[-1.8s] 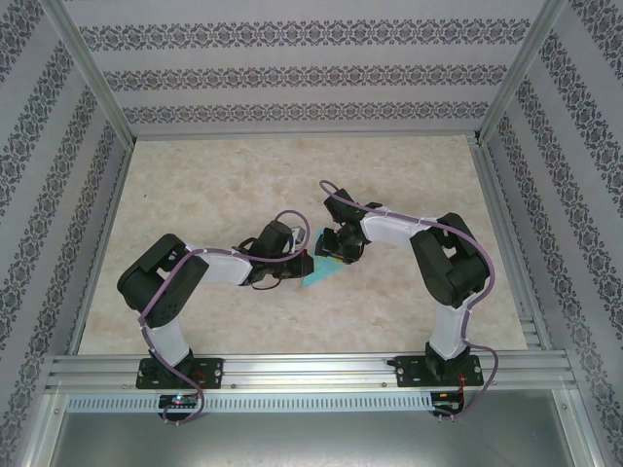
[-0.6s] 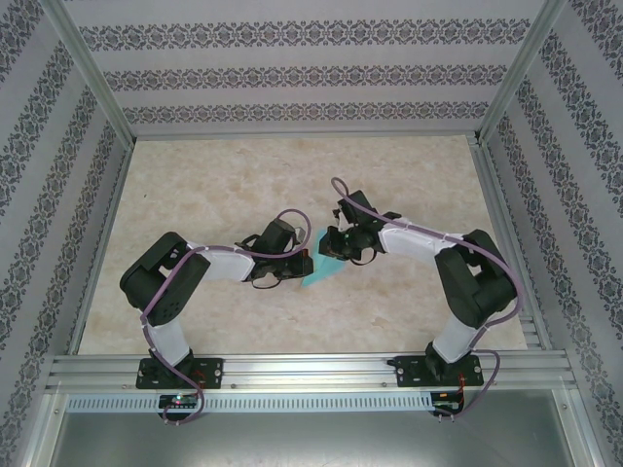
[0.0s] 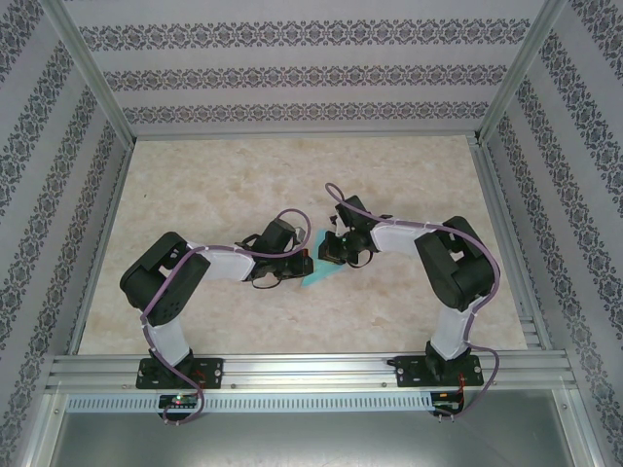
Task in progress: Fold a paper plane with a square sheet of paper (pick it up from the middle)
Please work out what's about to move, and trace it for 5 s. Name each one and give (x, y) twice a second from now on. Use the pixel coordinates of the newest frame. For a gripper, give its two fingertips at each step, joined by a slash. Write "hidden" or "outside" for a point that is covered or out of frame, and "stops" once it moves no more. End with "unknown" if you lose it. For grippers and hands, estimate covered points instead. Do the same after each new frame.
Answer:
robot's left gripper: (311, 269)/(311, 269) (306, 260)/(307, 259) (314, 263)/(315, 262) (314, 264)/(315, 264) (313, 267)/(314, 267) (313, 267)/(314, 267) (314, 265)/(314, 265) (317, 256)/(318, 256) (319, 262)/(319, 262) (315, 264)/(315, 264) (314, 265)/(314, 265)
robot's right gripper: (319, 258)/(321, 259) (320, 260)/(321, 260) (318, 260)/(320, 260) (318, 257)/(323, 259) (325, 251)/(333, 254) (325, 250)/(334, 253) (325, 252)/(334, 254) (325, 252)/(335, 255) (324, 252)/(335, 255) (324, 252)/(335, 255) (328, 244)/(340, 248)

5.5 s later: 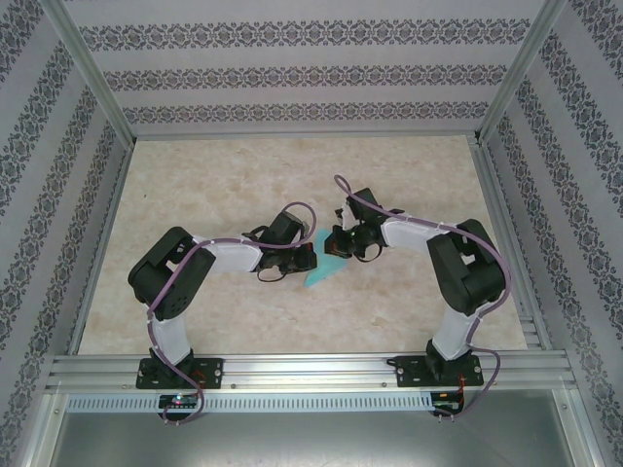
robot's right gripper: (324, 253)/(324, 253) (321, 260)/(322, 260) (321, 260)/(321, 260) (321, 258)/(321, 258) (328, 238)/(328, 238) (318, 254)/(319, 254) (325, 240)/(325, 241) (337, 222)/(337, 222) (334, 222)/(334, 222) (326, 238)/(326, 238) (342, 218)/(343, 218)

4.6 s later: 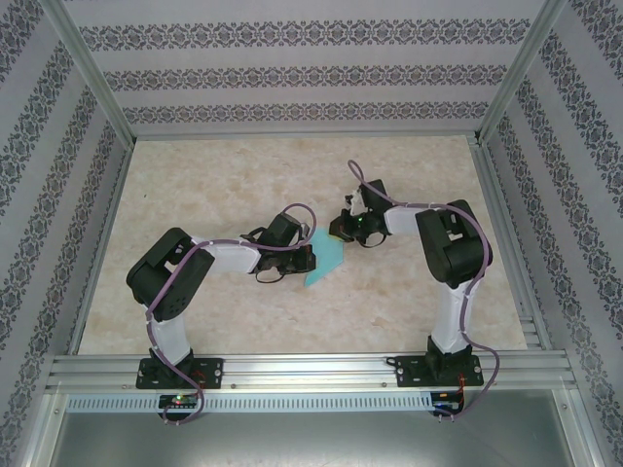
robot's left gripper: (312, 267)/(313, 267) (313, 267)/(313, 267) (313, 267)/(313, 267) (314, 269)/(317, 268) (312, 280)/(316, 279) (310, 281)/(314, 281) (315, 268)/(318, 267) (313, 273)/(315, 273) (309, 282)/(311, 282) (303, 293)/(304, 293) (315, 269)/(315, 269)
robot's right gripper: (329, 234)/(329, 234) (338, 222)/(338, 222) (318, 254)/(318, 254) stops

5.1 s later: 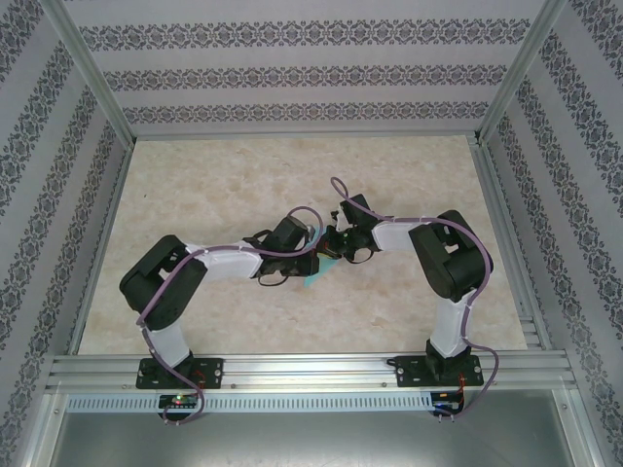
robot's left gripper: (316, 268)/(316, 268) (316, 267)/(317, 267) (309, 285)/(309, 285) (307, 275)/(308, 275) (308, 278)/(308, 278) (308, 279)/(308, 279) (307, 279)/(308, 279) (308, 279)/(309, 279) (309, 279)/(309, 279) (304, 264)/(313, 263) (284, 264)/(297, 260)
robot's right gripper: (316, 254)/(316, 254) (316, 254)/(316, 254) (316, 254)/(316, 254) (316, 254)/(316, 254) (316, 253)/(316, 253) (309, 262)/(309, 262) (311, 267)/(311, 267) (318, 251)/(319, 251) (333, 230)/(333, 230) (327, 238)/(337, 244) (316, 245)/(325, 250)

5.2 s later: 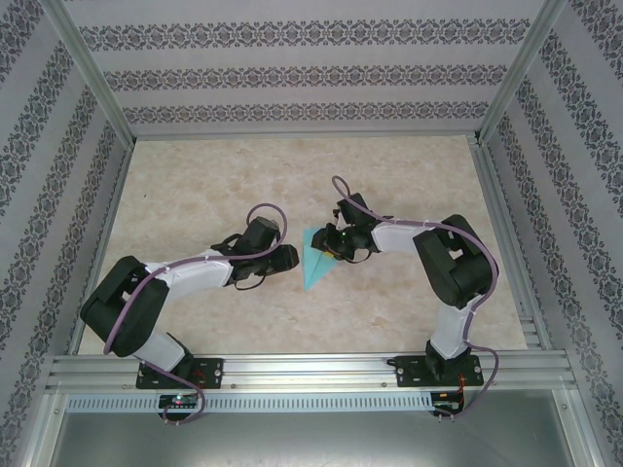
folded turquoise paper: (317, 254) (316, 237) (314, 219) (311, 206) (306, 207) (300, 209) (295, 224) (293, 256) (293, 264) (299, 261) (306, 258)
robot's left gripper: (281, 263)/(294, 259) (265, 262)/(284, 253) (282, 244)/(300, 233) (302, 229)/(309, 222) (302, 218)/(303, 217) (293, 219)/(294, 219) (287, 239)/(287, 239) (288, 253)/(309, 260) (242, 247)/(275, 238) (217, 255)/(248, 240) (220, 256)/(251, 241)
robot's right gripper: (312, 247)/(321, 252) (312, 247)/(312, 248) (315, 211)/(315, 211) (310, 201)/(310, 201) (308, 203)/(309, 205) (335, 199)/(351, 211) (368, 212)/(392, 228) (381, 221)/(405, 240) (330, 245)/(347, 251) (280, 274)/(292, 276) (299, 275)/(311, 274)

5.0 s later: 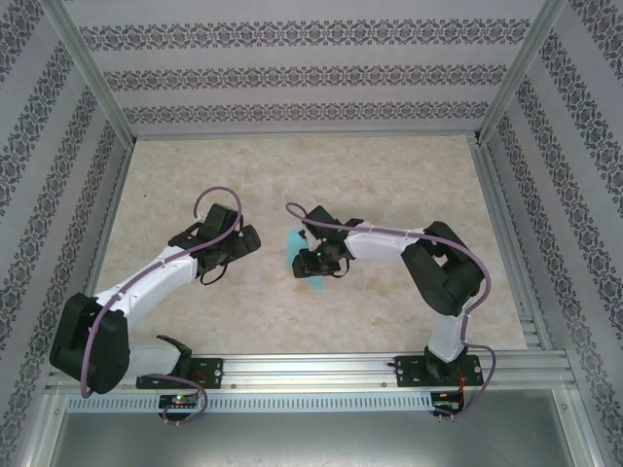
folded turquoise paper: (306, 258) (325, 251) (322, 253) (320, 254) (318, 256) (318, 255) stops
robot's left gripper: (220, 256)/(250, 241) (229, 257)/(259, 241) (233, 256)/(263, 241) (240, 256)/(269, 242) (269, 263)/(291, 252) (290, 266)/(307, 257) (298, 265)/(314, 256) (297, 266)/(314, 257) (305, 265)/(315, 259) (310, 260)/(314, 257) (309, 257)/(309, 257)
robot's right gripper: (298, 275)/(310, 274) (315, 255)/(328, 255) (305, 257)/(318, 259) (308, 251)/(319, 253) (317, 261)/(325, 263) (322, 262)/(329, 265) (324, 260)/(330, 264) (324, 260)/(330, 264) (324, 260)/(330, 264) (323, 264)/(329, 266) (323, 255)/(335, 253)

